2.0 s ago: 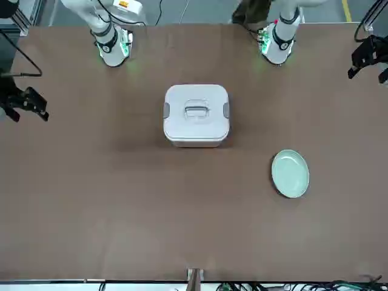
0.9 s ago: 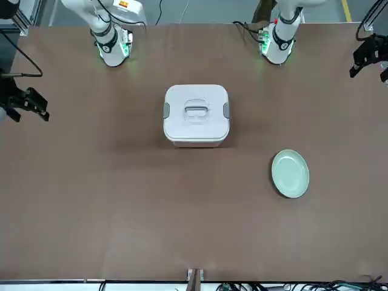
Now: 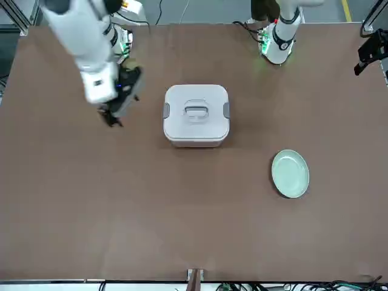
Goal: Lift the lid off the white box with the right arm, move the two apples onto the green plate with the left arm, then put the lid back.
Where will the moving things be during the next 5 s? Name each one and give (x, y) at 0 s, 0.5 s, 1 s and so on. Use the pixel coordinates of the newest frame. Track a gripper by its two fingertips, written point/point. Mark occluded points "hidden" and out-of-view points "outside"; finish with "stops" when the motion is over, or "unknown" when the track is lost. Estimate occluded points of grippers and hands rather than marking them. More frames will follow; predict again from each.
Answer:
white lid with handle: (196, 112) (196, 112) (196, 112) (196, 112) (196, 112) (196, 112) (196, 112) (192, 113) (178, 121) (149, 142) (128, 153)
left gripper: (120, 126)/(112, 126) (191, 110)/(190, 119) (191, 110)/(190, 121) (191, 111)/(190, 123) (192, 112)/(190, 126) (192, 112)/(190, 122) (192, 112)/(190, 119) (187, 108)/(185, 114) (173, 115)/(170, 120) (143, 137)/(140, 142) (124, 149)/(119, 155)
right gripper: (356, 75)/(387, 79) (361, 75)/(387, 79) (367, 75)/(387, 79) (373, 75)/(387, 80) (379, 76)/(387, 81) (376, 76)/(387, 81) (373, 76)/(387, 81) (370, 76)/(387, 81) (348, 77)/(370, 80) (298, 80)/(324, 78) (244, 91)/(268, 88)

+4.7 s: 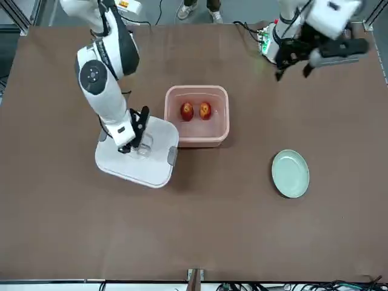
white lid with handle: (137, 151) (122, 154) (116, 155) (116, 155) (115, 154) (114, 153) (114, 153) (113, 153) (113, 153) (113, 153) (117, 149)
dark red apple: (187, 112) (187, 112) (187, 112) (187, 112) (187, 112) (187, 112) (187, 112) (187, 112) (189, 105) (230, 134) (272, 157)
left gripper: (132, 145)/(127, 151) (118, 152)/(114, 158) (113, 155)/(109, 161) (113, 154)/(110, 161) (113, 154)/(109, 160) (113, 153)/(109, 160) (111, 153)/(108, 159) (111, 153)/(107, 159) (110, 152)/(107, 159) (110, 152)/(107, 159) (114, 149)/(111, 155)
right gripper: (278, 81)/(306, 77) (221, 97)/(242, 96) (188, 109)/(205, 109) (180, 114)/(196, 113) (179, 114)/(195, 114) (179, 114)/(194, 114) (180, 113)/(194, 113) (180, 113)/(194, 113) (181, 106)/(196, 105) (224, 135)/(238, 135) (265, 157)/(279, 161)

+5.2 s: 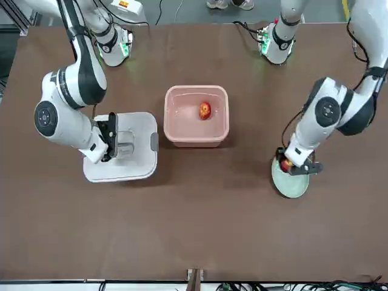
dark red apple: (287, 165) (297, 175) stops
right gripper: (280, 164)/(294, 169) (290, 173)/(304, 179) (288, 174)/(302, 181) (274, 166)/(290, 173) (223, 130)/(240, 133) (192, 107)/(212, 108) (194, 109)/(212, 110) (197, 112)/(213, 112) (198, 112)/(213, 113) stops

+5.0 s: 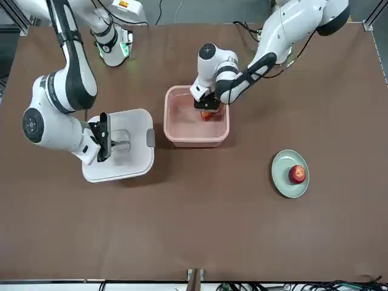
white lid with handle: (118, 145) (118, 145) (134, 140) (151, 134) (166, 128) (180, 121) (192, 115) (196, 109) stops
red-yellow apple: (207, 112) (207, 111) (238, 136) (268, 161) (281, 171) (282, 171) stops
left gripper: (115, 142)/(115, 145) (115, 142)/(115, 145) (133, 137)/(133, 141) (152, 131)/(150, 136) (167, 125)/(166, 130) (182, 118)/(180, 123) (194, 112)/(192, 118) (199, 107)/(197, 112) (199, 107)/(197, 112) (195, 111)/(192, 118) (195, 112)/(191, 119)
right gripper: (200, 113)/(214, 113) (199, 110)/(215, 109) (230, 135)/(245, 137) (261, 160)/(276, 164) (274, 169)/(289, 175) (275, 169)/(290, 175) (276, 168)/(293, 175) (288, 166)/(306, 178) (313, 164)/(335, 176) (334, 154)/(358, 167) (327, 147)/(347, 160)

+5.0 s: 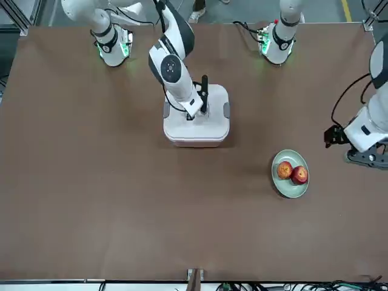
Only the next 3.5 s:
left gripper: (195, 112)/(191, 119) (194, 112)/(190, 119) (192, 119)/(189, 125) (169, 137)/(162, 144) (109, 160)/(91, 183) (50, 159)/(23, 169) (46, 127)/(16, 129) (53, 129)/(26, 131)
right gripper: (327, 147)/(347, 160) (335, 136)/(356, 144) (334, 121)/(362, 129) (319, 118)/(345, 127) (326, 105)/(353, 113) (328, 104)/(356, 108) (336, 107)/(364, 107) (339, 108)/(367, 107)

